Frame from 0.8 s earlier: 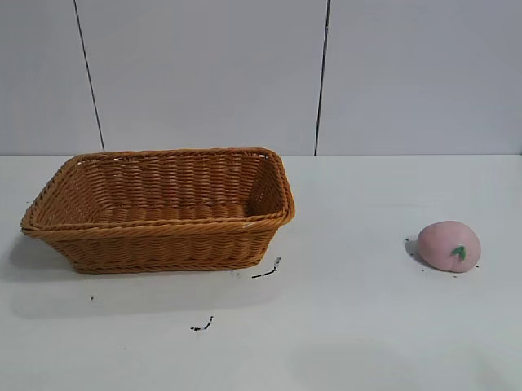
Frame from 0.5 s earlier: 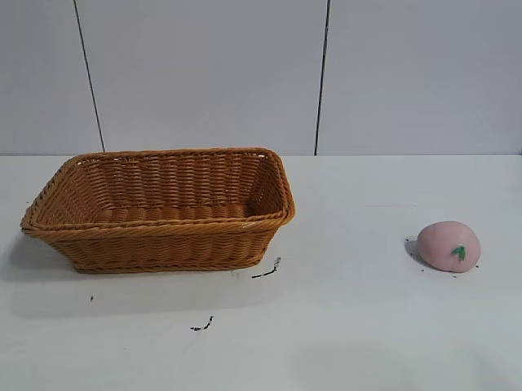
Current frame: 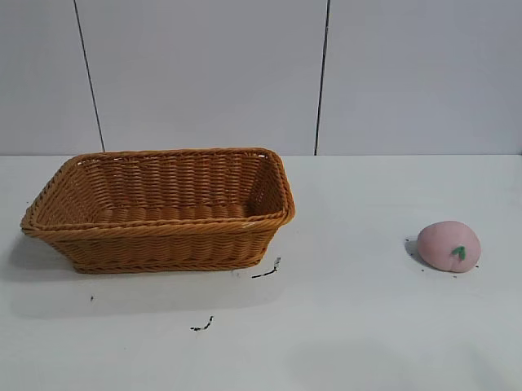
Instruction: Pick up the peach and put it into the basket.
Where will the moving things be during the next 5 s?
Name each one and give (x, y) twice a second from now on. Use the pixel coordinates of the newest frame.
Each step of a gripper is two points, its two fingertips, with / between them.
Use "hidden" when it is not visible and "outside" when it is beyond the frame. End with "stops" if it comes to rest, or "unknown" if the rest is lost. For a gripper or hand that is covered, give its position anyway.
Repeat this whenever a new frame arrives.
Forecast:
pink peach with green leaf: (449, 246) (449, 246) (449, 246) (449, 246) (449, 246) (450, 241) (456, 172) (390, 49) (241, 84) (207, 150) (201, 195)
black robot gripper: outside outside (447, 152)/(520, 153) (428, 200)/(508, 201) (414, 236)/(494, 236) (428, 243)/(472, 239) (449, 174)/(462, 166) (383, 48)/(396, 40) (236, 86)/(249, 78) (200, 156)/(213, 147) (190, 166)/(221, 156)

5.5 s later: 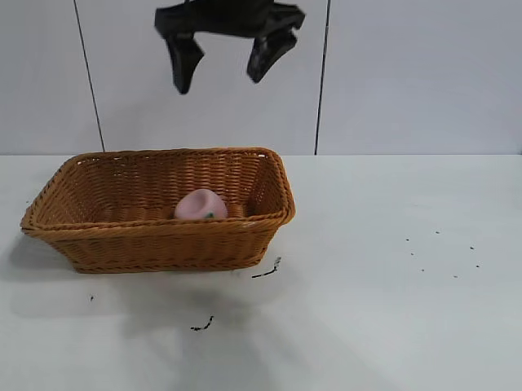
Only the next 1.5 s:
black robot gripper: (183, 93)/(255, 81) (354, 44)/(427, 41) (414, 28)/(490, 28) outside

